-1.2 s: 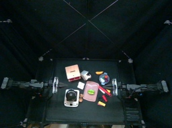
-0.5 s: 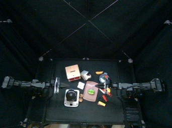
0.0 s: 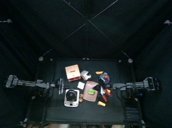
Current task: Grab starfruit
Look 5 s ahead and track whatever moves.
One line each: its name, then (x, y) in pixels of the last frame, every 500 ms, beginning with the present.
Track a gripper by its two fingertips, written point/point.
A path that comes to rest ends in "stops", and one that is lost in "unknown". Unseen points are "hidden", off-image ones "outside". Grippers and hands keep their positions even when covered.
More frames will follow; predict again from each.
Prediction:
robot's right gripper: (93, 90)/(93, 89) (91, 96)/(92, 91) (90, 96)/(91, 91) (89, 96)/(90, 90) (90, 95)/(90, 90) (90, 95)/(90, 90) (90, 95)/(90, 90) (89, 95)/(91, 91) (88, 94)/(92, 91) (89, 92)/(93, 90) (89, 91)/(93, 90)

